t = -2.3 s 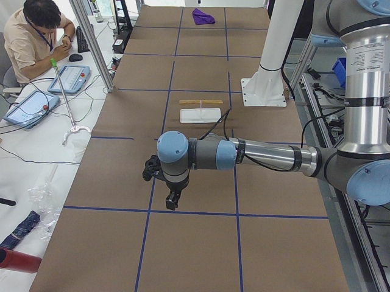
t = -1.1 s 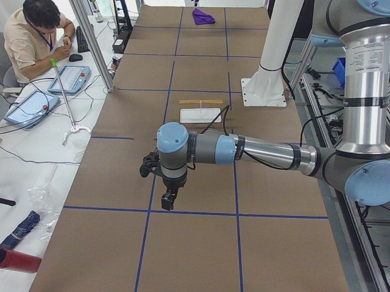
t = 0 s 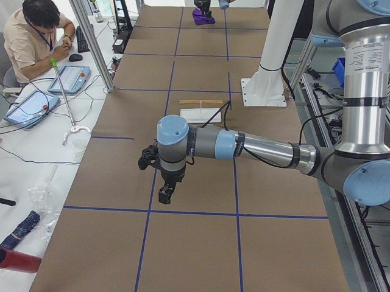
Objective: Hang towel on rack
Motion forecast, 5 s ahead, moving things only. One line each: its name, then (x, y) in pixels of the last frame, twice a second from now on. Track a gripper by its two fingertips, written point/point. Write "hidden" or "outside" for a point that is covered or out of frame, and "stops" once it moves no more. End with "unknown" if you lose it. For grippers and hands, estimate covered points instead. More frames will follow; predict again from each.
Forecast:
purple towel: (202, 18) (202, 18) (202, 18) (202, 18) (201, 19) (200, 20) (195, 24) (190, 27) (186, 31) (186, 41) (190, 54)
robot's left gripper: (167, 202)/(178, 182) (168, 200)/(179, 180) (168, 200)/(179, 180) (168, 199)/(179, 179) (168, 199)/(179, 179) (160, 192)/(172, 173) (142, 172)/(157, 156) (125, 142)/(145, 131) (145, 114)/(159, 100) (163, 100)/(170, 85) (178, 81)/(177, 69)
robot's right gripper: (207, 22)/(203, 17) (212, 23)/(208, 19) (213, 24)/(209, 20) (212, 23)/(210, 22) (210, 21)/(209, 21) (204, 13)/(204, 13) (196, 0)/(196, 0) (188, 4)/(188, 4) (184, 10)/(184, 10) (184, 22)/(184, 22) (190, 32)/(189, 32)

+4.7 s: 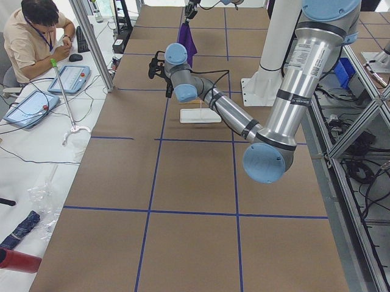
purple towel: (186, 44) (192, 58) (194, 61) (196, 62) (196, 63) (196, 65) (196, 67) (199, 78) (201, 89) (204, 100) (202, 105)
robot's left gripper: (169, 95)/(173, 79) (182, 75)/(178, 64) (187, 62)/(181, 52) (190, 61)/(185, 53) (191, 59)/(189, 55) (190, 57)/(189, 57) (192, 57)/(191, 57) (195, 61)/(195, 61) (199, 78)/(199, 78) (201, 99)/(201, 99) (194, 111)/(194, 111)
robot's right gripper: (186, 26)/(185, 26) (192, 34)/(191, 34) (194, 37)/(194, 37) (196, 37)/(196, 37) (196, 37)/(196, 37) (197, 37)/(197, 37) (201, 40)/(198, 39) (198, 39)/(193, 34) (192, 35)/(187, 29) (192, 26)/(186, 19) (191, 22)/(185, 15)

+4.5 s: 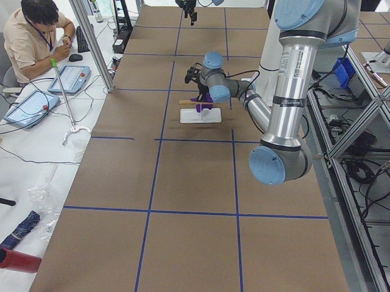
purple towel: (204, 101) (202, 106) (199, 110) stops
robot's left gripper: (200, 100)/(200, 100) (193, 111)/(193, 111) (189, 116)/(191, 113) (183, 120)/(192, 109) (174, 144)/(182, 130) (165, 182)/(174, 165) (174, 212)/(181, 191) (177, 213)/(183, 192) (174, 207)/(181, 186) (175, 209)/(182, 187) (177, 210)/(183, 188)
robot's right gripper: (192, 26)/(186, 19) (191, 22)/(185, 15) (191, 20)/(185, 14) (194, 15)/(190, 7) (198, 8)/(195, 1) (202, 1)/outside stops

